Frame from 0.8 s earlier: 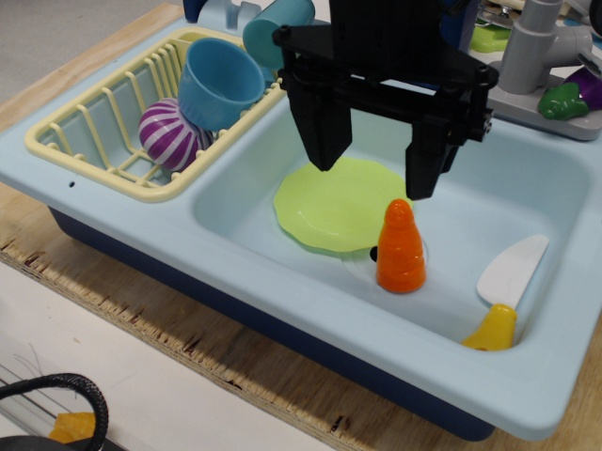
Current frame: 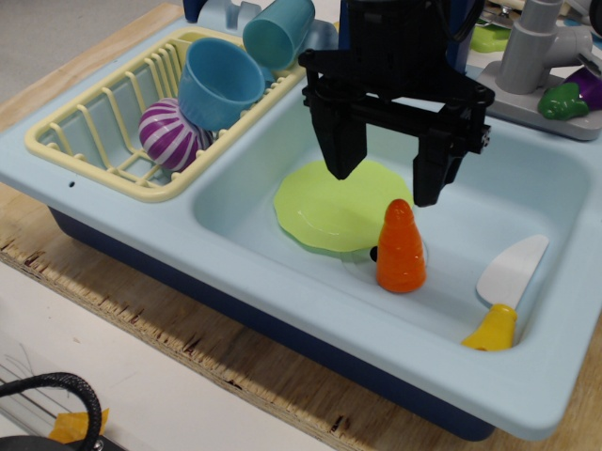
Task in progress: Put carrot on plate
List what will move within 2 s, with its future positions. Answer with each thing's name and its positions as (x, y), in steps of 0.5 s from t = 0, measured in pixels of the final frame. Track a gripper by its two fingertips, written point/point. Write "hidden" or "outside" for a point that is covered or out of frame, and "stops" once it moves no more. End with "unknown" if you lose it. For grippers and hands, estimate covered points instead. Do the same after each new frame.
orange toy carrot: (401, 250) (401, 250) (401, 250) (402, 250) (403, 206)
black robot gripper: (341, 179)/(424, 206) (354, 213)/(434, 238) (357, 237)/(431, 260) (362, 262)/(414, 278) (363, 224)/(412, 240)

